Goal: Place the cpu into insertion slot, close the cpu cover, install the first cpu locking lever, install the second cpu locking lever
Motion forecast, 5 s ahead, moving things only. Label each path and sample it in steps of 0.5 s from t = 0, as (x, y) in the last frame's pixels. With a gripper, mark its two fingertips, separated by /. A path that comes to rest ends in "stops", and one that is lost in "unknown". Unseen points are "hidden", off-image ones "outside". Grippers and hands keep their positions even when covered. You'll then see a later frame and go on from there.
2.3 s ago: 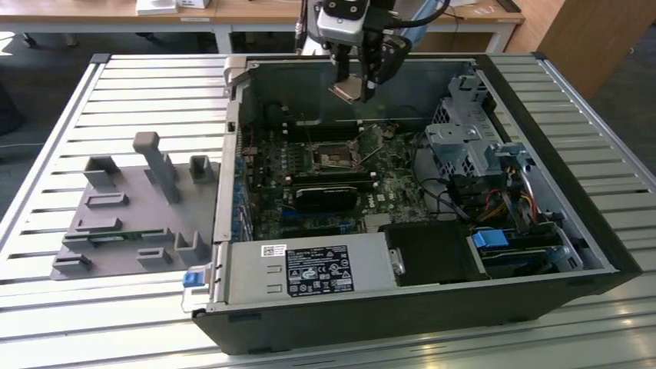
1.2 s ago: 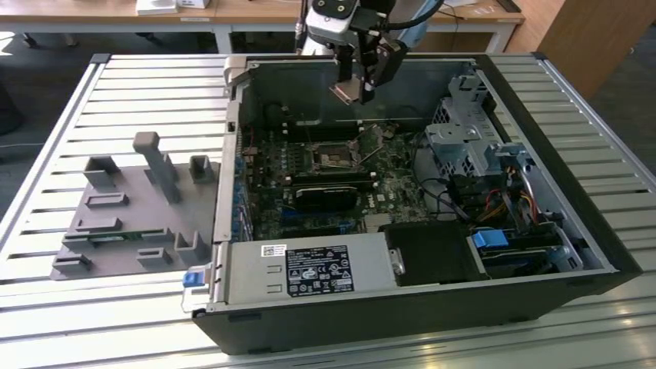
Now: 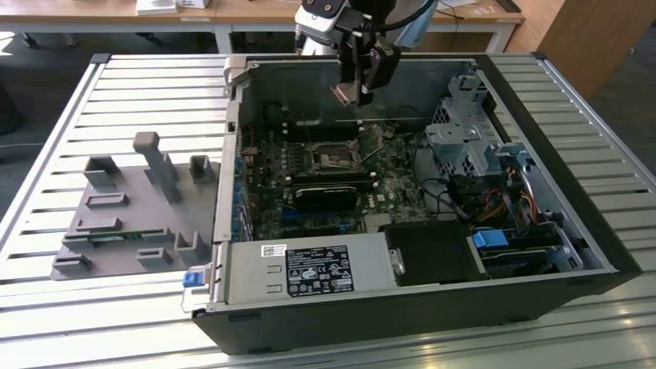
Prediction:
square silver CPU: (348, 92) (348, 93) (348, 94) (347, 95) (347, 97) (347, 100) (347, 102) (347, 105) (347, 108) stops
gripper: (361, 118)/(347, 99) (360, 119)/(348, 100) (359, 120)/(349, 101) (357, 121)/(349, 101) (356, 123)/(348, 103) (355, 125)/(348, 105) (355, 128)/(348, 108) (356, 131)/(349, 111) (356, 134)/(349, 114) (355, 135)/(350, 115) (355, 139)/(349, 119)

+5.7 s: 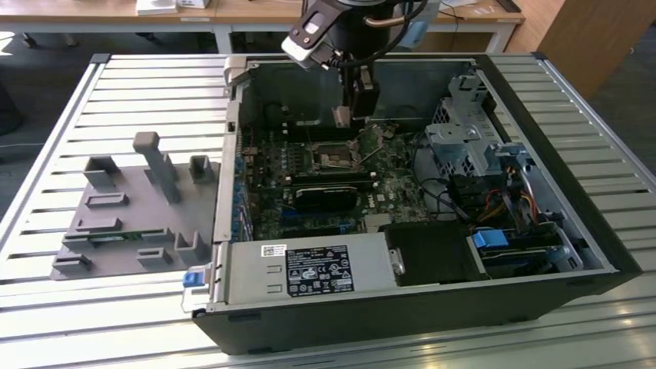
square silver CPU: (347, 116) (347, 117) (347, 120) (346, 122) (345, 124) (345, 126) (345, 127) (345, 129) (344, 130) stops
gripper: (354, 142)/(349, 122) (354, 143)/(349, 123) (354, 144)/(349, 124) (353, 148)/(348, 128) (353, 150)/(348, 130) (352, 151)/(347, 131) (352, 152)/(347, 132) (351, 154)/(346, 134) (350, 155)/(345, 135) stops

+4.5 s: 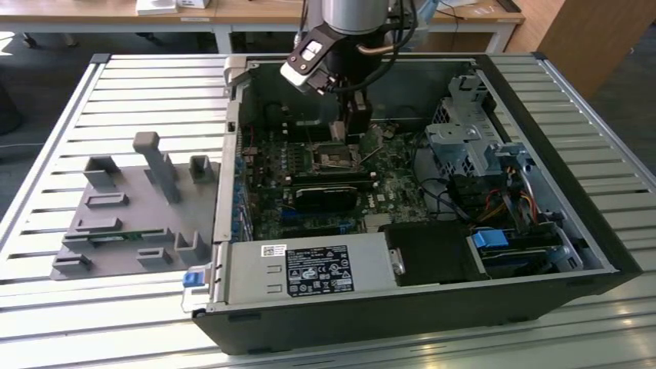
square silver CPU: (343, 131) (342, 134) (341, 137) (340, 140) (339, 142) (338, 144) (337, 146) (336, 148) stops
gripper: (350, 156)/(345, 136) (349, 159)/(344, 139) (347, 162)/(342, 143) (345, 165)/(341, 146) (343, 168)/(339, 148) (343, 169)/(338, 150) (341, 171)/(337, 151) stops

